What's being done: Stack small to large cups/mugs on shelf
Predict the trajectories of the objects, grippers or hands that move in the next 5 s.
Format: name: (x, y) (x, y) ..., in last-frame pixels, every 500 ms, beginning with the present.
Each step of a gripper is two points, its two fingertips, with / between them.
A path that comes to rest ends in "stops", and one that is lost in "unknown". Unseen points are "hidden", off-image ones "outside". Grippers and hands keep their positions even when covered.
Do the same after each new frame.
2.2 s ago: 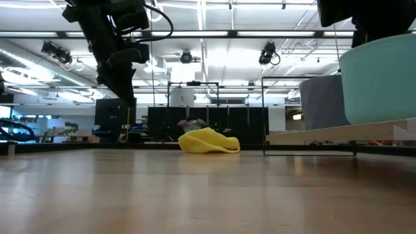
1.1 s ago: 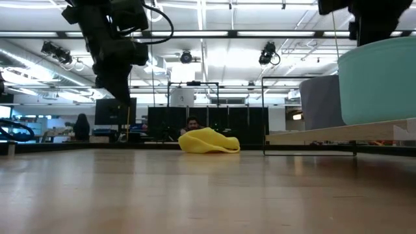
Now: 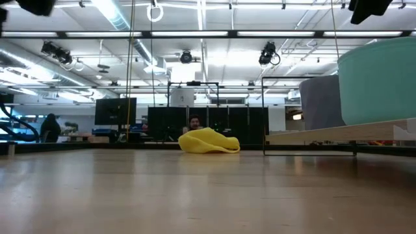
robot's left gripper: outside outside outside outside outside outside outside outside outside outside (88, 47)/(89, 47)
robot's right gripper: (358, 18)/(355, 25) (372, 9)/(369, 18) (369, 10)/(366, 18) (369, 10)/(366, 18) (369, 10)/(366, 18) (366, 11)/(363, 18) (366, 11)/(363, 19) (366, 11)/(363, 19) (366, 11)/(363, 19) (365, 11)/(363, 19) (378, 17)/(376, 24)

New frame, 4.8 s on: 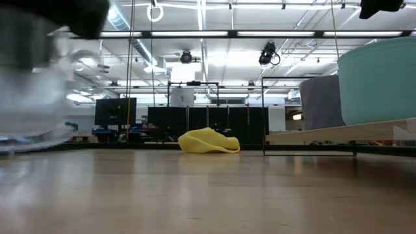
clear footed mug: (27, 84) (188, 1) (234, 10) (222, 99) (235, 113) (239, 124) (238, 127) stops
robot's left gripper: (20, 91)/(20, 90) outside (212, 13)/(212, 13) (209, 94)/(209, 94) (223, 111)/(224, 111) (223, 119)/(223, 119) (222, 119)/(224, 118) (202, 71)/(206, 65) (154, 49)/(157, 50) (79, 103)/(81, 107) (86, 112)/(89, 114)
robot's right gripper: (367, 11)/(364, 19) (411, 14)/(408, 22) outside outside outside outside outside outside (378, 7)/(374, 16) outside/(291, 8) (254, 48)/(252, 56)

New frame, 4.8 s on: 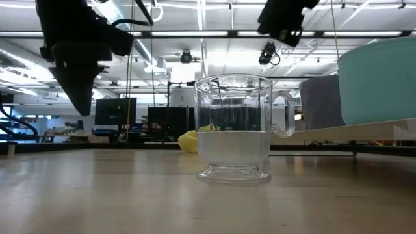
clear footed mug: (238, 127) (238, 127) (238, 127) (238, 127) (238, 127) (238, 127) (239, 127) (245, 125) (243, 119) (238, 69) (278, 8)
robot's left gripper: (82, 111)/(85, 114) (89, 112)/(92, 114) (98, 112)/(102, 114) (103, 112)/(107, 113) stops
robot's right gripper: (263, 24)/(262, 33) (239, 44)/(236, 57) (230, 48)/(229, 62) (243, 67)/(240, 76) (247, 83)/(244, 91) (244, 86)/(241, 94) (247, 97)/(245, 103) (246, 99)/(245, 102) (238, 102)/(238, 102) (224, 60)/(224, 61) outside

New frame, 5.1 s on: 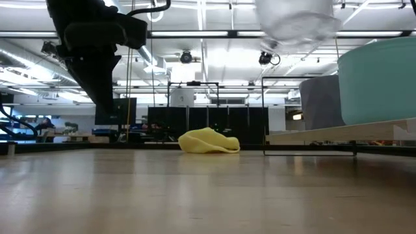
clear footed mug: (298, 8) (396, 5) hidden hidden hidden hidden hidden hidden hidden hidden hidden
robot's left gripper: (107, 112)/(110, 113) (117, 109)/(120, 110) (121, 108)/(124, 109) (124, 107)/(127, 108) (125, 107)/(128, 108) (125, 107)/(128, 107) (126, 107)/(129, 107) (126, 107)/(129, 107) (129, 106)/(131, 106) (129, 105)/(130, 104) (147, 1)/outside

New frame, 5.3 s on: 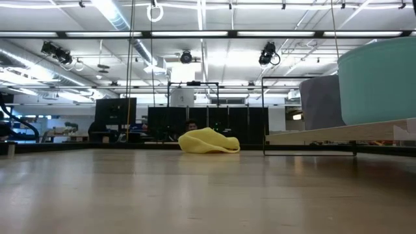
robot's left gripper: outside outside outside outside (95, 27)/(85, 18) (100, 55)/(93, 49) (102, 58)/(94, 53) stops
robot's right gripper: outside outside outside outside outside outside outside/(413, 7) stops

